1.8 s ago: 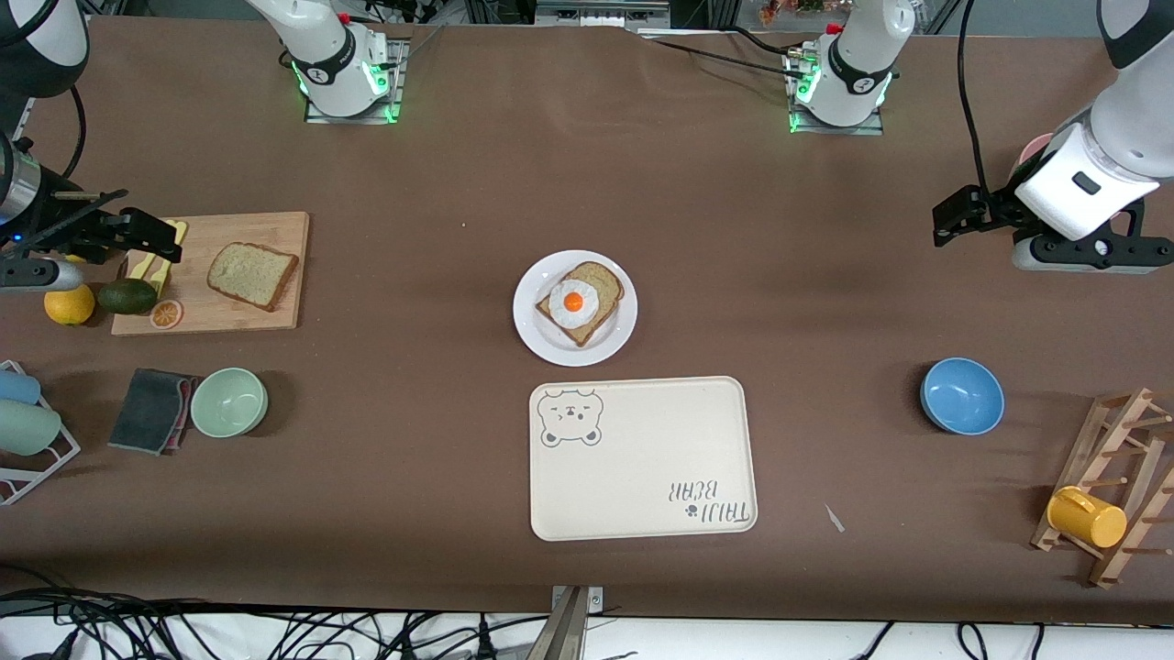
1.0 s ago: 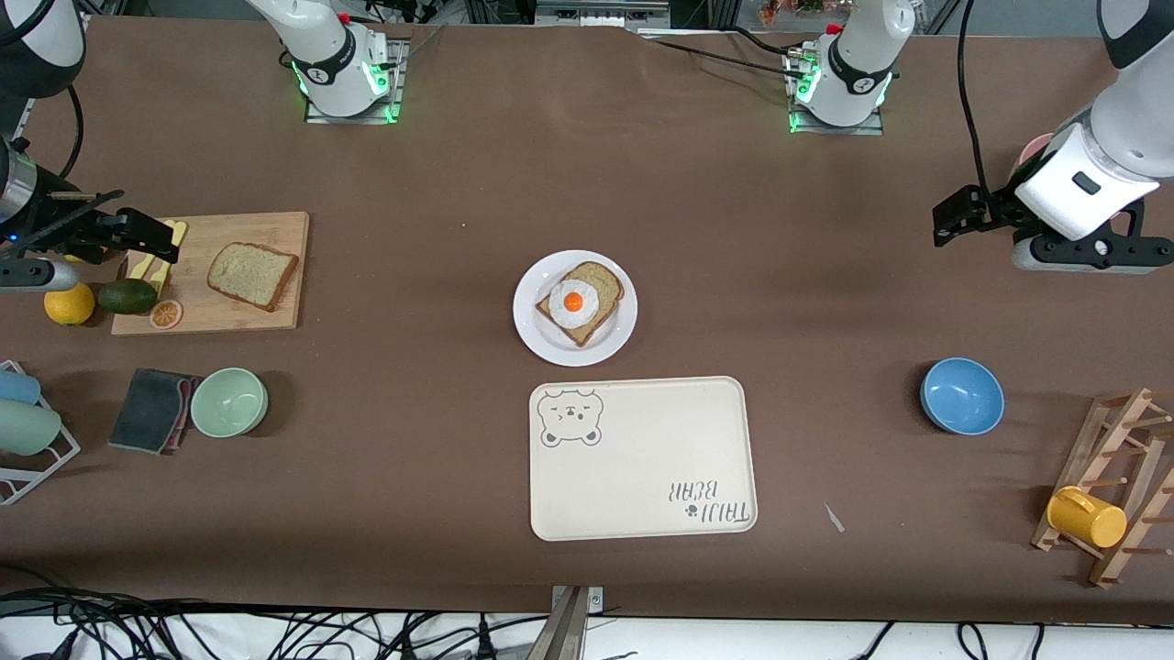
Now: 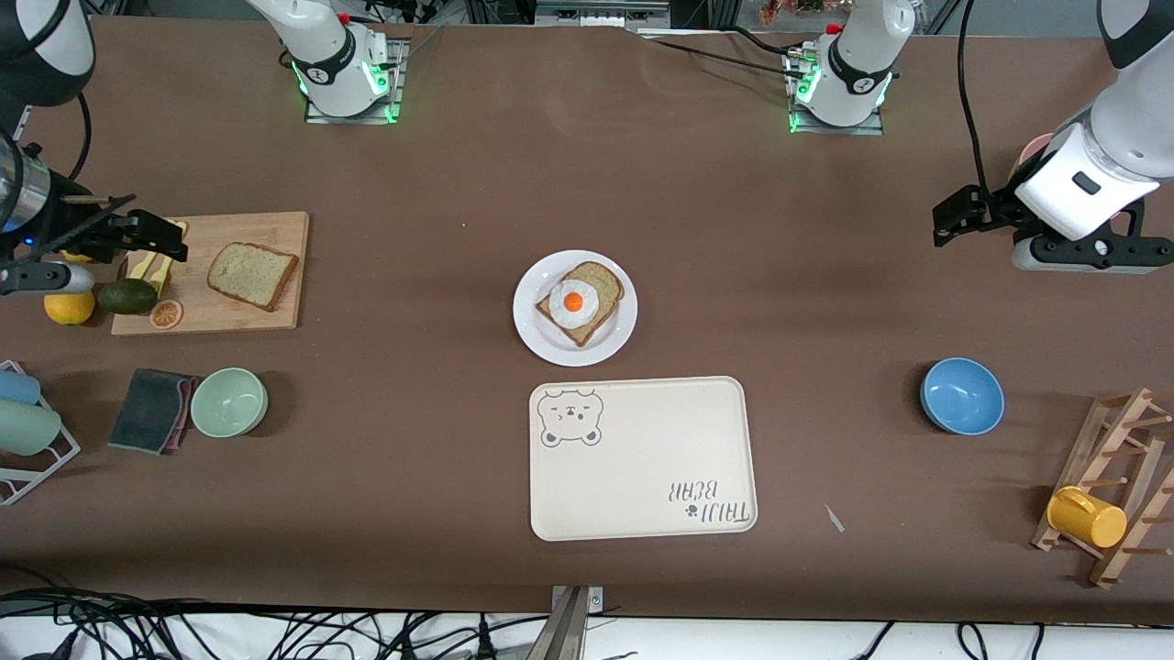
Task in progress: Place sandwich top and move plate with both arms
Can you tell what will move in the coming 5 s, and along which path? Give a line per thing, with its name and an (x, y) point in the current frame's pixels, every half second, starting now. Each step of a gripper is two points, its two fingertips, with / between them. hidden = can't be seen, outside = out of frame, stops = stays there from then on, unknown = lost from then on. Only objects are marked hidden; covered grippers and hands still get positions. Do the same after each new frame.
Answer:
plain bread slice: (251, 275) (251, 275) (251, 275) (251, 275) (251, 275) (251, 275) (253, 275) (255, 273) (297, 276) (392, 275) (497, 278)
robot's right gripper: (114, 256)/(182, 255) (166, 291)/(226, 291) (212, 275)/(261, 283) (236, 276)/(276, 285) (240, 279)/(277, 289) (249, 284)/(283, 294) (260, 287)/(275, 291) (270, 285)/(275, 286) (310, 288)/(314, 289) (407, 267)/(411, 269) (509, 286)/(513, 287)

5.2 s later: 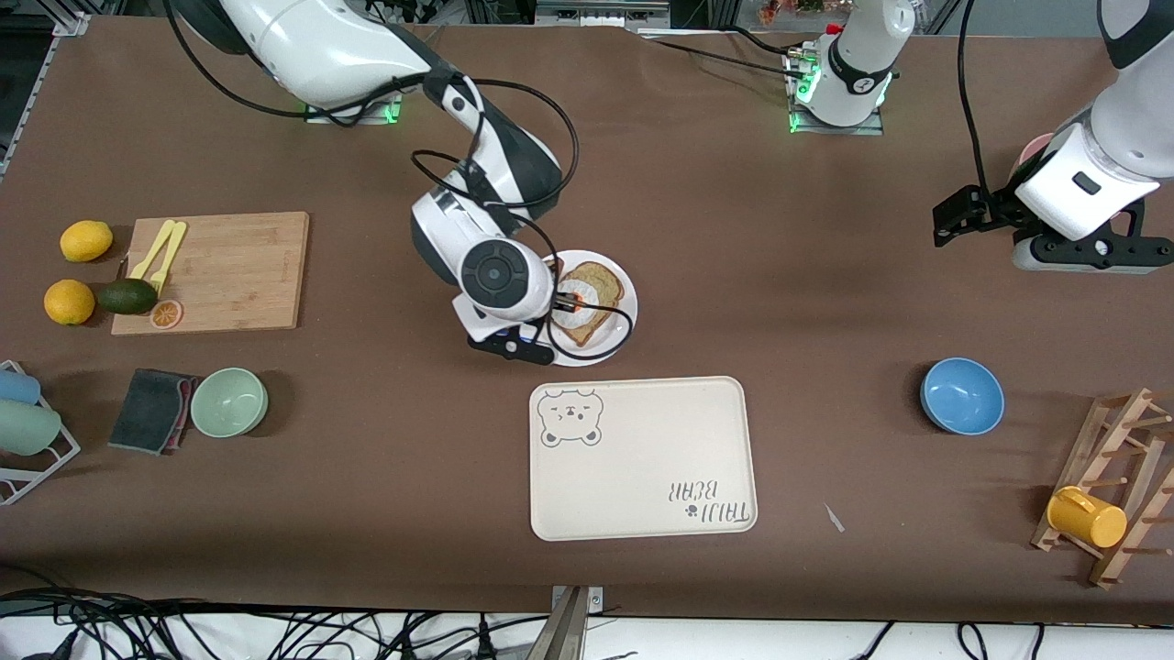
plain bread slice: (541, 286) (566, 297) (569, 301) (573, 301) stops
robot's left gripper: (938, 238)/(1011, 241) (938, 238)/(1011, 241) (938, 238)/(1011, 241) (938, 238)/(1011, 241) (938, 238)/(1011, 241) (937, 237)/(1009, 240) (895, 215)/(961, 222) (823, 226)/(875, 236) (738, 277)/(781, 283) (681, 298)/(716, 304) (642, 299)/(668, 306)
robot's right gripper: (538, 297)/(542, 298) (589, 286)/(592, 286) (589, 286)/(593, 286) (596, 287)/(600, 287) (575, 293)/(612, 290) (548, 311)/(601, 312) (474, 338)/(533, 347) (359, 329)/(425, 339) (245, 303)/(314, 300) (178, 276)/(246, 277) (163, 270)/(229, 275)

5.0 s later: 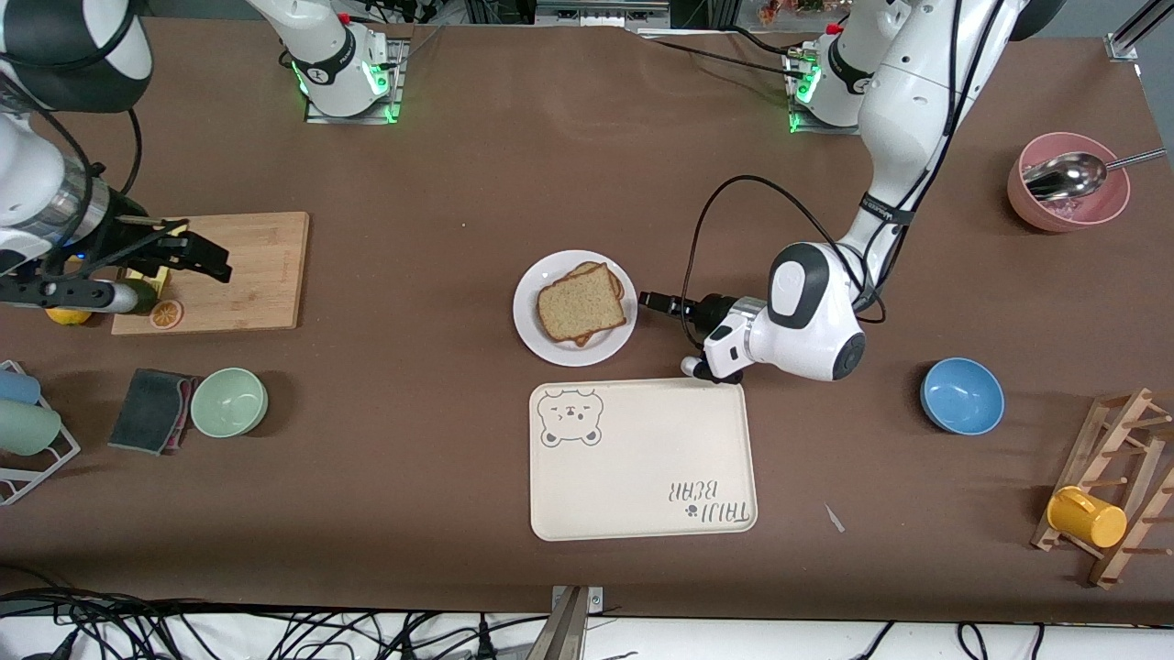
plain bread slice: (580, 302) (580, 302) (580, 302) (580, 302) (580, 302) (580, 302) (586, 309) (596, 326) (606, 350) (636, 405) (662, 450)
white plate: (574, 308) (574, 308) (574, 308) (574, 308) (574, 308) (574, 308) (580, 313) (590, 329) (599, 353) (627, 411) (653, 455)
bread slice with fried egg: (580, 302) (580, 302) (580, 302) (580, 302) (580, 302) (580, 302) (586, 308) (596, 324) (606, 348) (632, 403) (656, 446)
robot's left gripper: (641, 297)/(666, 304) (633, 295)/(650, 302) (622, 299)/(638, 307) (623, 301)/(635, 306) (625, 302)/(630, 305) (626, 303)/(627, 304) (628, 304)/(630, 305) (645, 310)/(646, 311) (657, 341)/(658, 342) (685, 395)/(686, 395) (706, 430)/(706, 430)
robot's right gripper: (159, 271)/(225, 276) (113, 271)/(178, 277) (113, 273)/(180, 275) (103, 271)/(173, 272) (107, 273)/(177, 272) (103, 273)/(174, 272) (91, 275)/(164, 274) (87, 275)/(160, 275) (98, 282)/(169, 282) stops

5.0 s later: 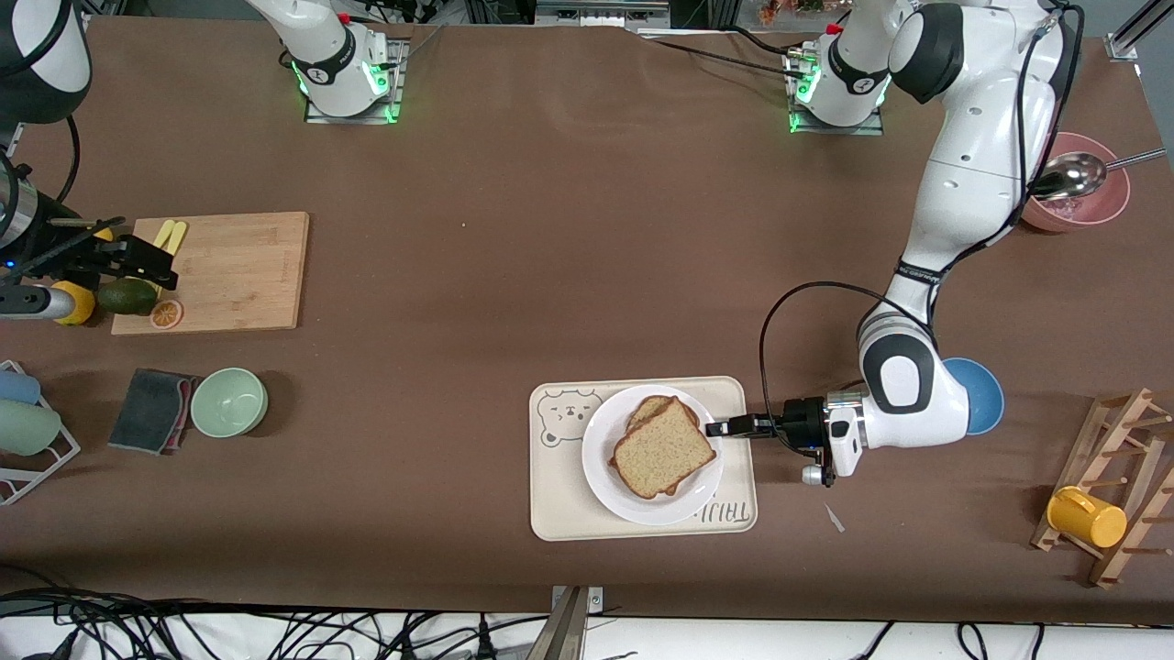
robot's left gripper: (706, 430)/(707, 430) (698, 434)/(698, 434) (687, 428)/(688, 428) (685, 428)/(691, 428) (691, 430)/(701, 432) (705, 411)/(721, 417) (743, 385)/(769, 395) (844, 363)/(883, 377) (923, 272)/(993, 293) (919, 252)/(990, 269) (933, 240)/(1003, 250)

